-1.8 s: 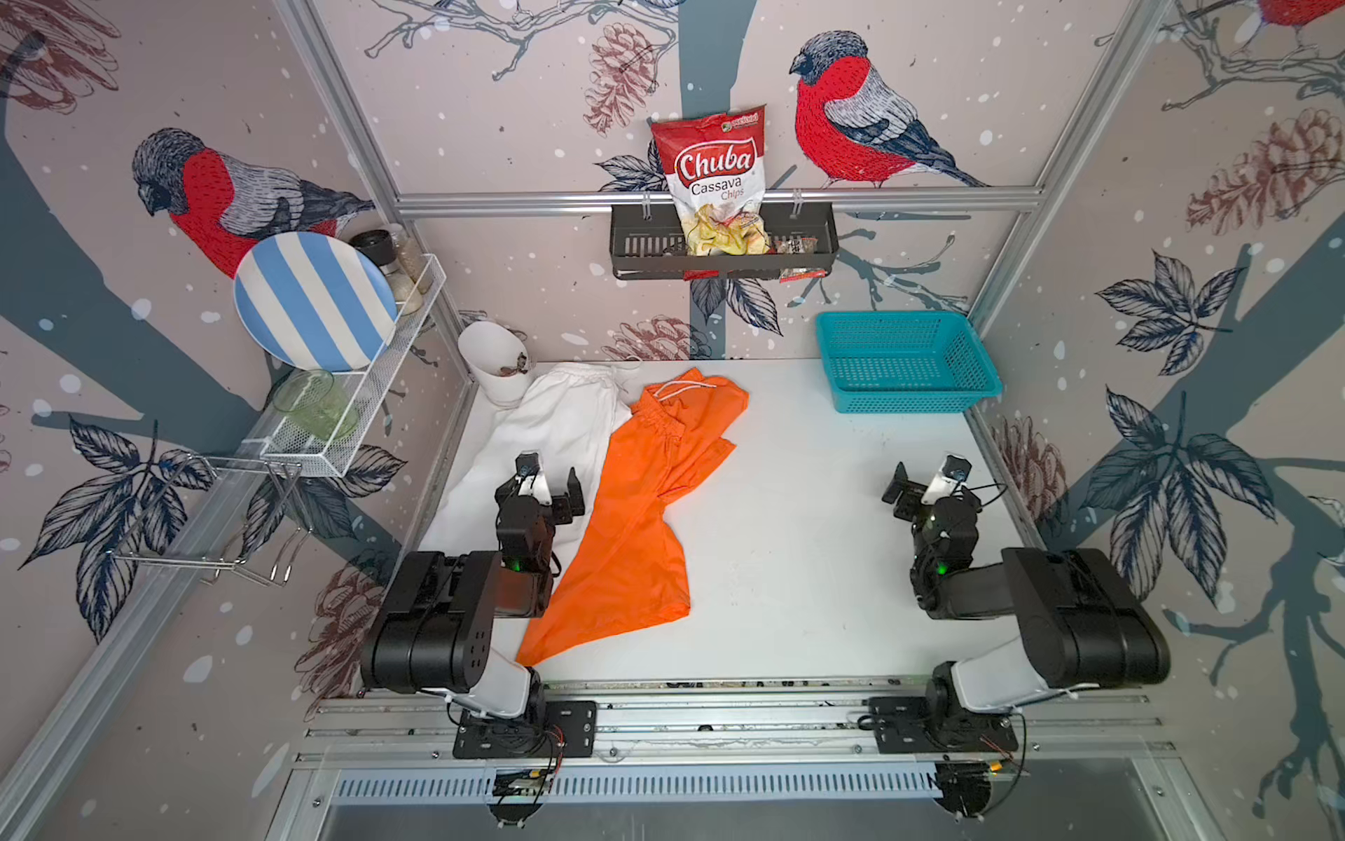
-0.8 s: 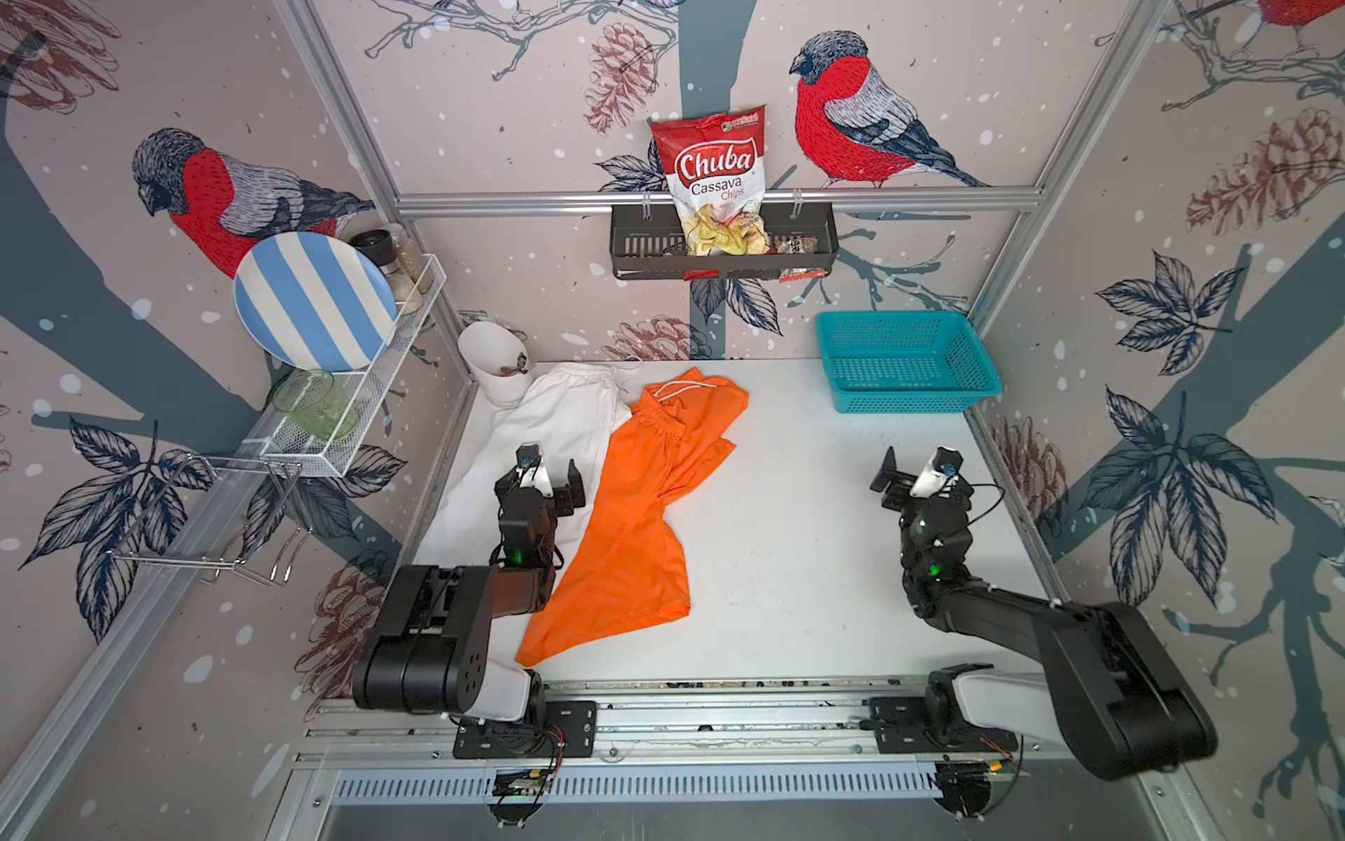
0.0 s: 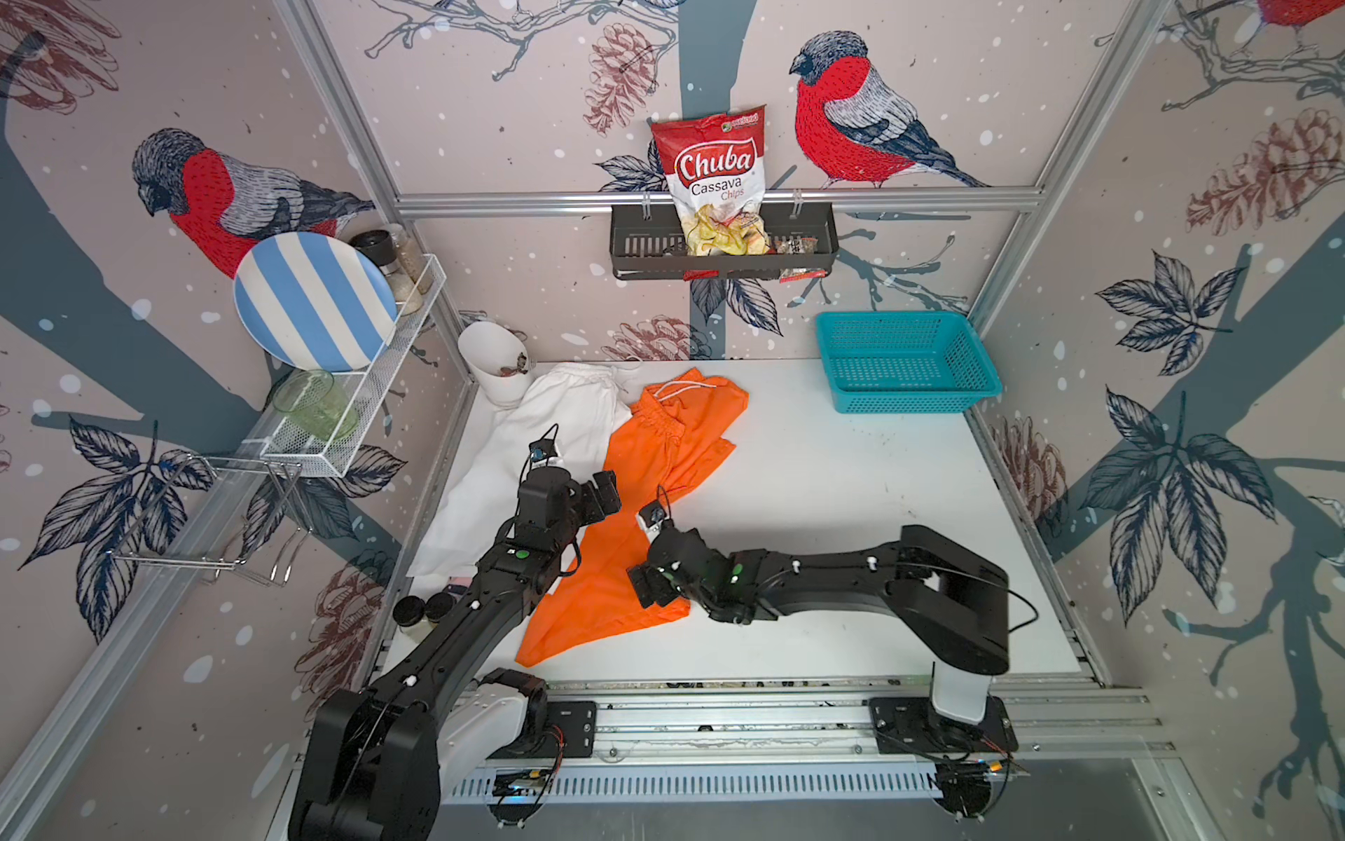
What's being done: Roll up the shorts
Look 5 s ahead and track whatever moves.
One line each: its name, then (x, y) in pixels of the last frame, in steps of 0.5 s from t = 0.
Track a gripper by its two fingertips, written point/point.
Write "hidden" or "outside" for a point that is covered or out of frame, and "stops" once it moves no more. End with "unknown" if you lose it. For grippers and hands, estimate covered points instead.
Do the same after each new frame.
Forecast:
orange shorts: (639, 513) (645, 513) (735, 504) (826, 495) (862, 492) (862, 492) (862, 492) (862, 492) (856, 477) (817, 484) (787, 497)
robot's left gripper: (567, 489)/(612, 474) (580, 511)/(623, 495) (576, 516)/(617, 499) (573, 510)/(615, 492) (590, 511)/(634, 497) (614, 522)/(658, 510) (616, 512)/(660, 499) (620, 534)/(663, 519) (623, 531)/(665, 517) (614, 516)/(658, 502) (605, 531)/(648, 514)
robot's right gripper: (628, 573)/(668, 546) (690, 566)/(691, 566) (864, 509)/(864, 509) (848, 440)/(877, 448) (777, 426)/(801, 425) (800, 388)/(801, 388) (787, 399)/(803, 399) (775, 429)/(795, 428) (790, 409)/(791, 409) (739, 424)/(743, 423) (707, 462)/(731, 458)

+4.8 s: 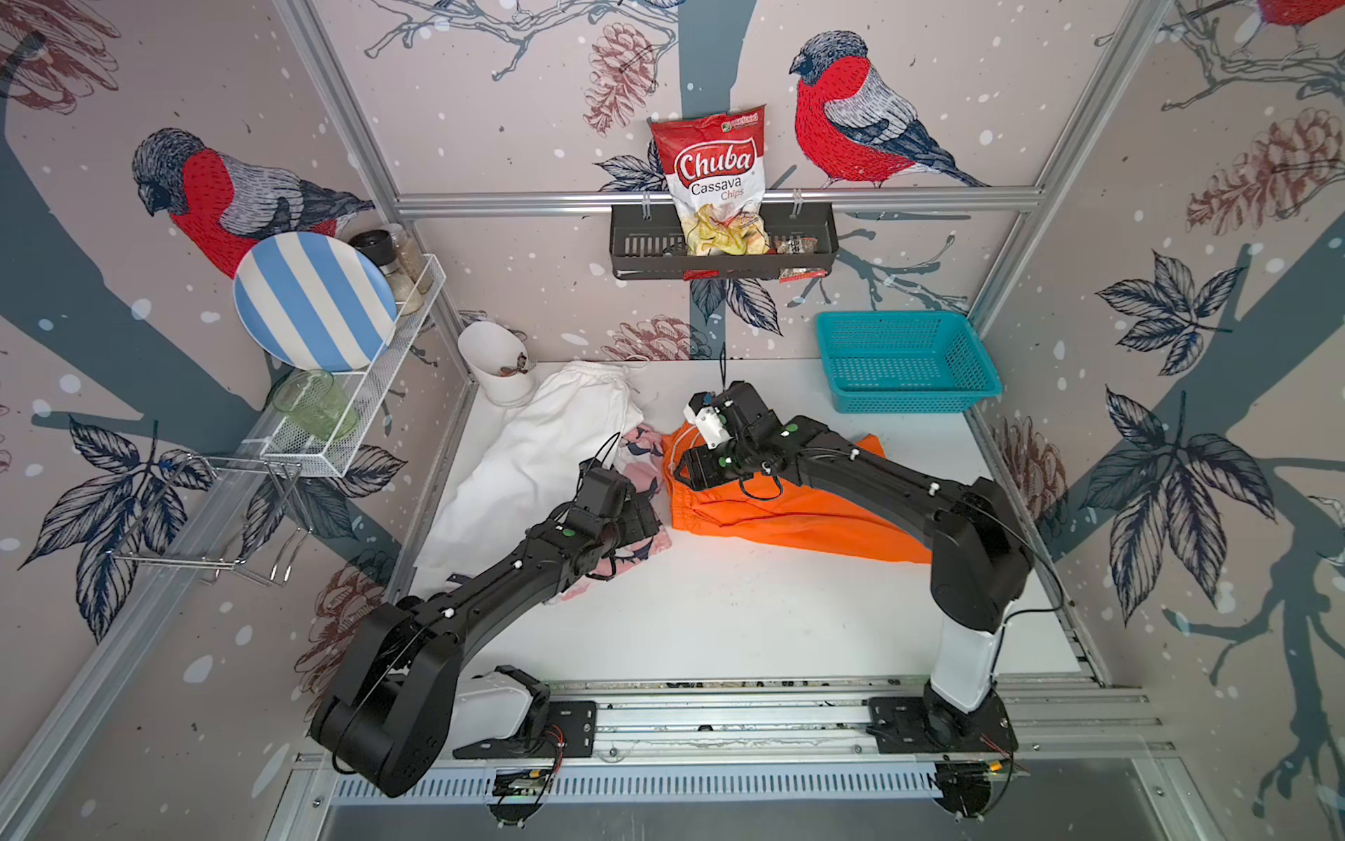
orange shorts: (790, 496) (782, 498) (773, 500) (773, 499) (773, 498) (771, 500) (757, 506) (727, 511) (739, 496) (742, 496) (744, 479)
white garment: (530, 467) (534, 464) (538, 460) (546, 456) (553, 452) (552, 453) (545, 457) (517, 460) stops
pink patterned garment: (603, 521) (603, 521) (603, 521) (609, 521) (614, 522) (615, 523) (595, 521) (567, 517) stops
robot's left gripper: (607, 527)/(651, 511) (625, 543)/(662, 526) (665, 545)/(700, 531) (685, 534)/(709, 525) (695, 522)/(706, 518) (683, 510)/(684, 510) (630, 509)/(632, 508) (608, 506)/(609, 505) (628, 501)/(629, 500) stops
robot's right gripper: (676, 474)/(699, 467) (763, 477)/(788, 478) (781, 488)/(807, 490) (787, 487)/(814, 489) (792, 487)/(820, 489) (804, 510)/(832, 515) (804, 522)/(831, 528) (775, 494)/(797, 501) (814, 459)/(837, 466) (866, 527)/(892, 542) (866, 543)/(879, 551)

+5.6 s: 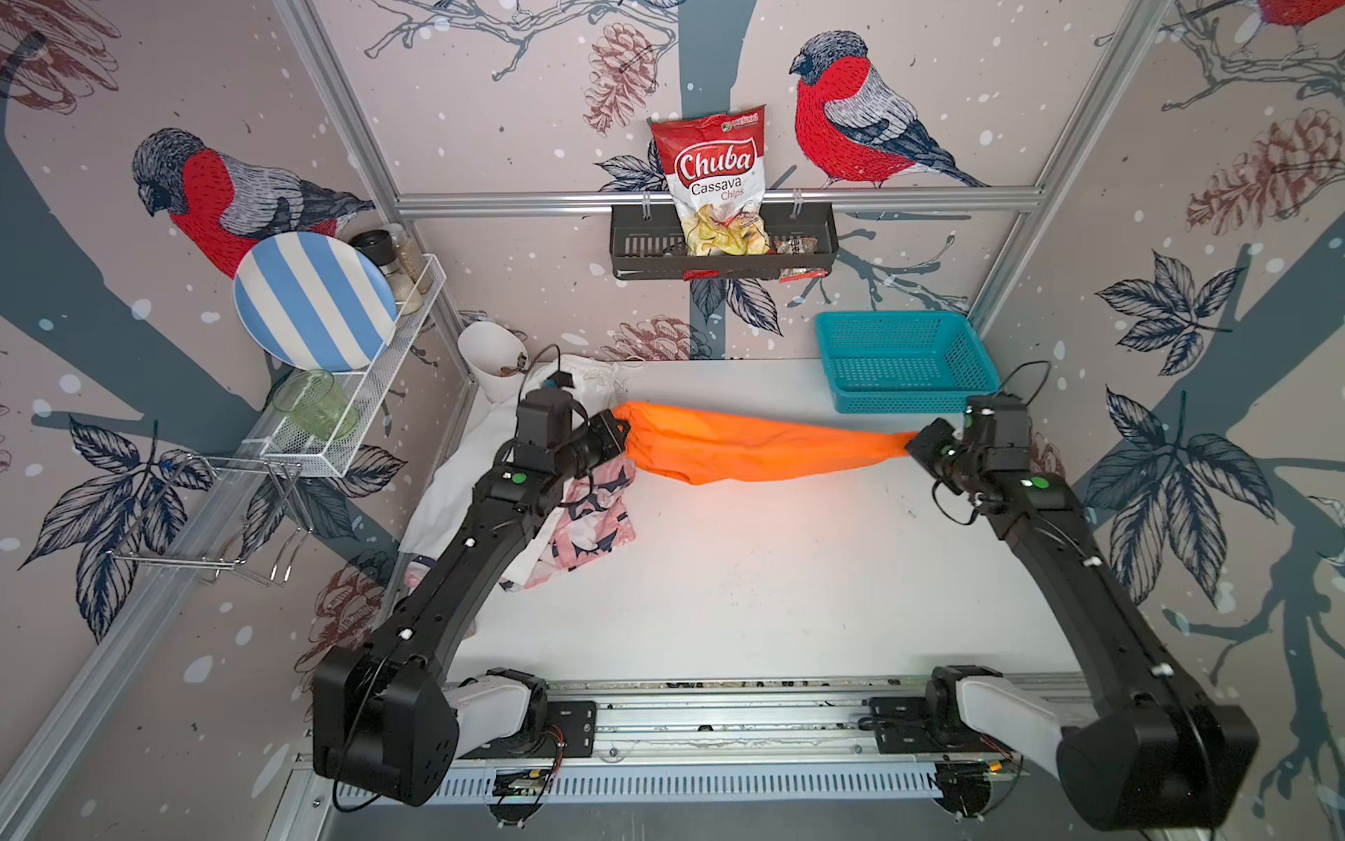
orange shorts: (748, 444) (809, 368) (778, 420) (851, 265) (831, 393) (813, 498) (800, 501) (778, 490) (767, 488) (769, 495) (776, 506)
robot's left gripper: (624, 417)/(626, 416) (569, 301)/(570, 300) (623, 262)/(625, 262) (648, 204)/(649, 203) (653, 391)/(654, 390) (654, 533)/(655, 532) (646, 535)/(647, 535) (638, 505)/(639, 505) (617, 468)/(641, 461) (641, 473)/(661, 472) (674, 543)/(694, 542)
robot's right gripper: (922, 432)/(923, 433) (1144, 322)/(1145, 322) (1064, 272)/(1064, 272) (1135, 210)/(1135, 210) (1058, 377)/(1058, 378) (1013, 480)/(1013, 480) (921, 415)/(921, 415) (874, 396)/(877, 398) (854, 383)/(877, 395) (782, 489)/(802, 495) (802, 474)/(818, 482)

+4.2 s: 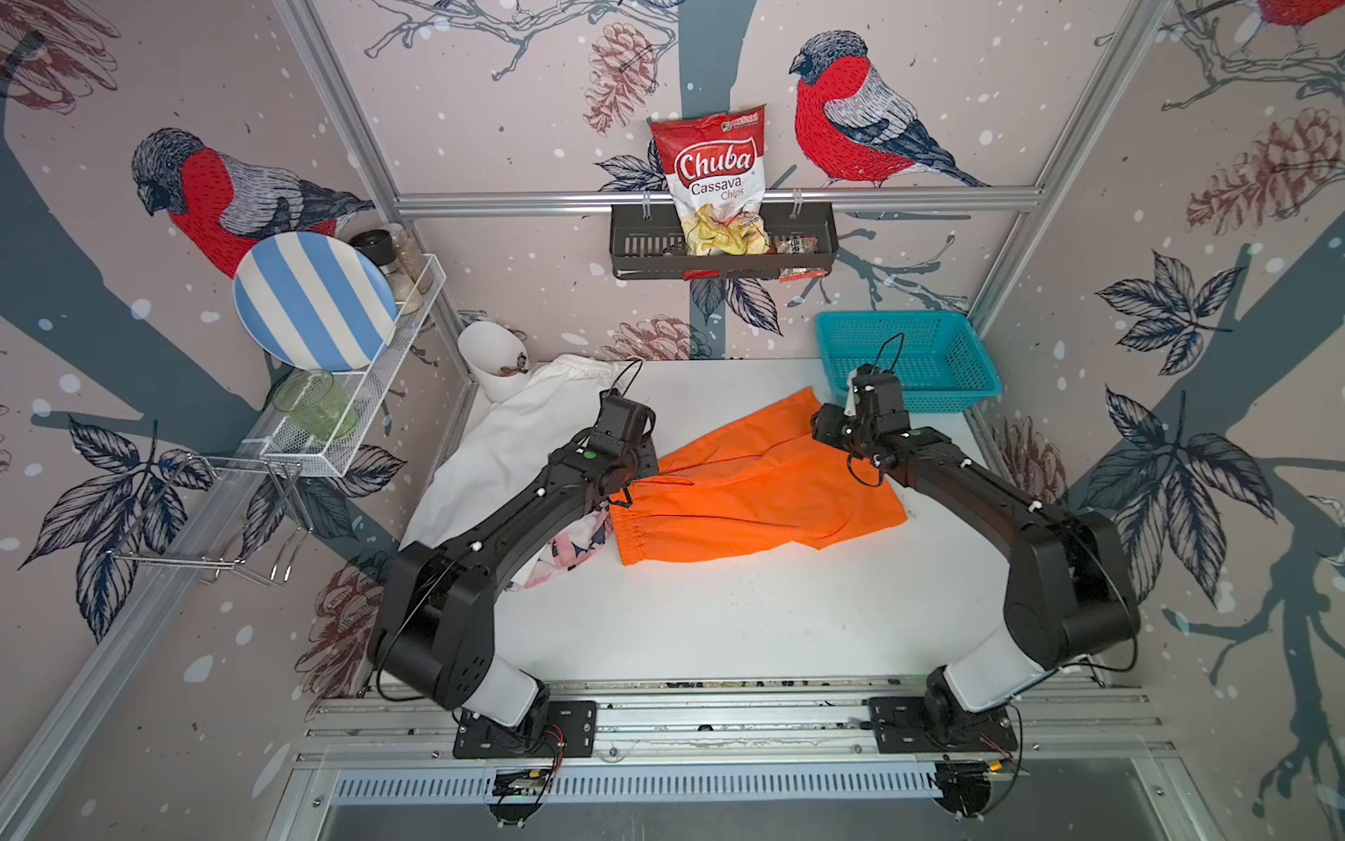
orange shorts: (765, 488) (772, 499) (779, 510) (786, 521) (780, 526) (748, 517) (765, 515) stops
robot's left gripper: (625, 457)/(650, 452) (651, 502)/(671, 501) (698, 569)/(719, 569) (730, 560)/(753, 562) (710, 559)/(731, 561) (687, 584)/(708, 584) (715, 569)/(735, 569) (694, 582)/(712, 583) (700, 592)/(713, 593) (702, 592)/(709, 592) (708, 579)/(727, 578)
robot's right gripper: (809, 423)/(831, 430) (797, 499)/(815, 506) (793, 457)/(809, 463) (795, 449)/(813, 453) (818, 507)/(839, 512) (757, 476)/(774, 479) (794, 449)/(812, 453) (758, 502)/(777, 502) (735, 592)/(760, 592) (758, 560)/(759, 560) (761, 560)/(761, 560)

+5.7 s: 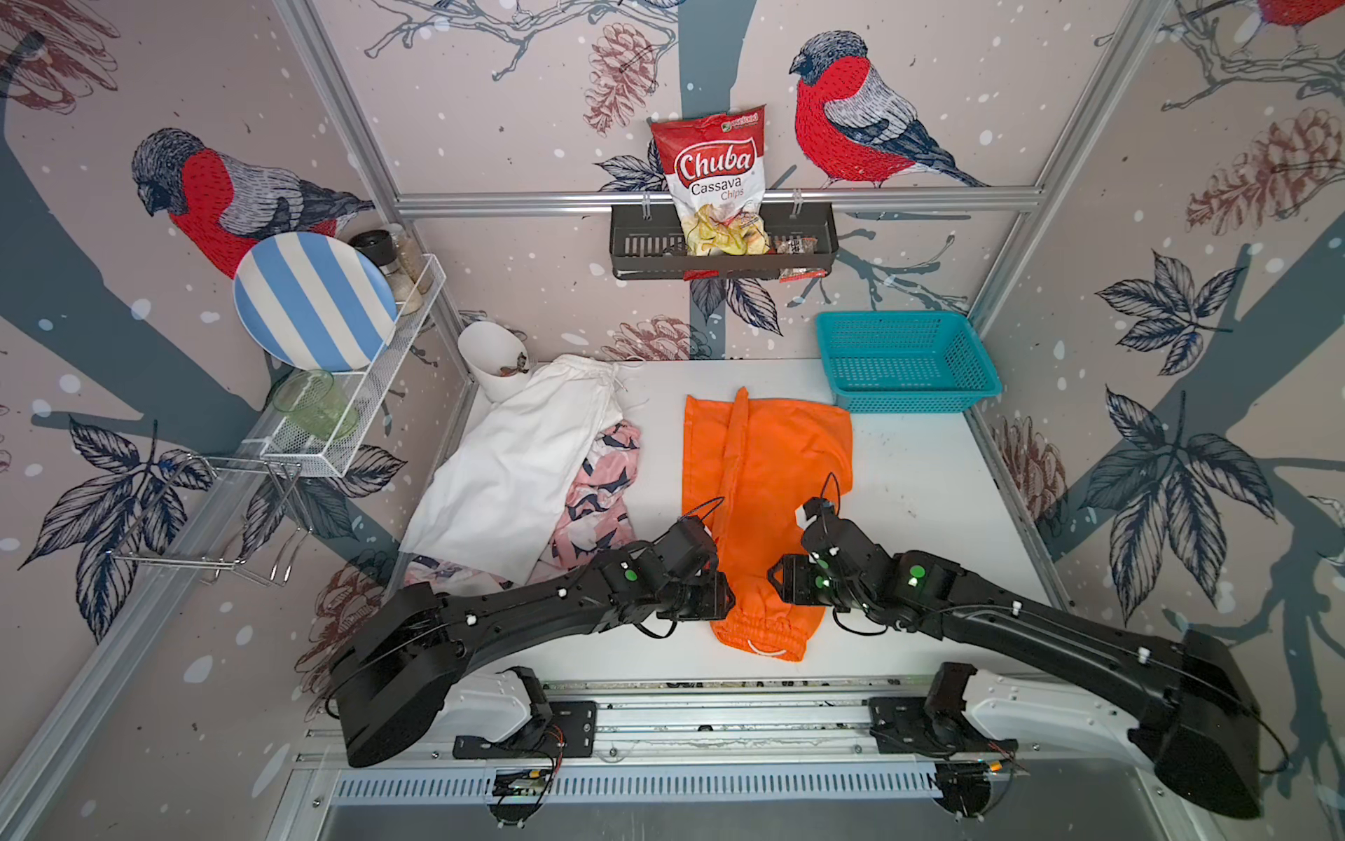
robot's left gripper: (709, 603)/(734, 602) (762, 580)/(764, 580) (716, 621)/(718, 621) (706, 606)/(720, 604) (670, 565)/(686, 562) (679, 550)/(689, 549) (676, 492)/(684, 490) (673, 456)/(681, 454) (679, 442)/(685, 440) stops
robot's right gripper: (770, 576)/(794, 577) (791, 588)/(815, 593) (771, 596)/(792, 598) (763, 625)/(780, 626) (754, 563)/(775, 565) (741, 620)/(759, 617) (730, 496)/(749, 499) (716, 419)/(742, 419) (716, 408)/(731, 407) (711, 394)/(711, 394) (692, 416)/(692, 416)

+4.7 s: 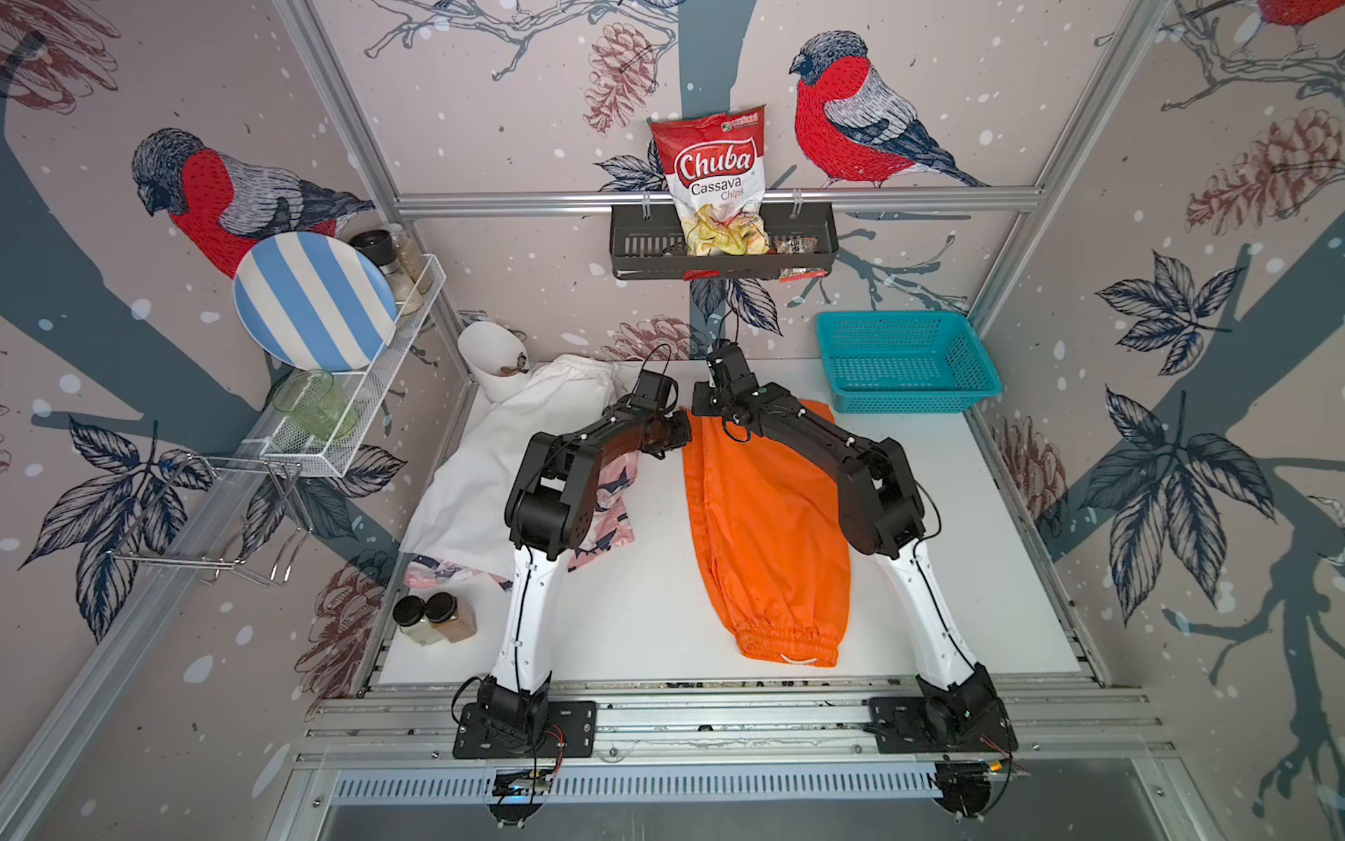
orange shorts: (767, 526) (767, 526) (766, 524) (766, 521) (765, 519) (763, 517) (761, 517) (757, 511) (743, 505) (730, 499) (729, 492)
robot's left gripper: (683, 438)/(688, 437) (686, 437)/(690, 436) (686, 437)/(689, 436) (667, 444)/(675, 442) (688, 489)/(703, 487) (707, 499)/(707, 499) (690, 513)/(691, 513) (686, 501)/(686, 501) (649, 486)/(663, 484) (698, 519)/(714, 521) (691, 583)/(704, 584)
robot's right gripper: (700, 396)/(700, 396) (689, 415)/(689, 415) (680, 398)/(680, 398) (677, 404)/(685, 412) (735, 392)/(748, 401) (777, 470)/(794, 477) (781, 491)/(799, 497) (785, 488)/(807, 495) (795, 466)/(820, 471) (770, 436)/(791, 441) (770, 437)/(786, 443)

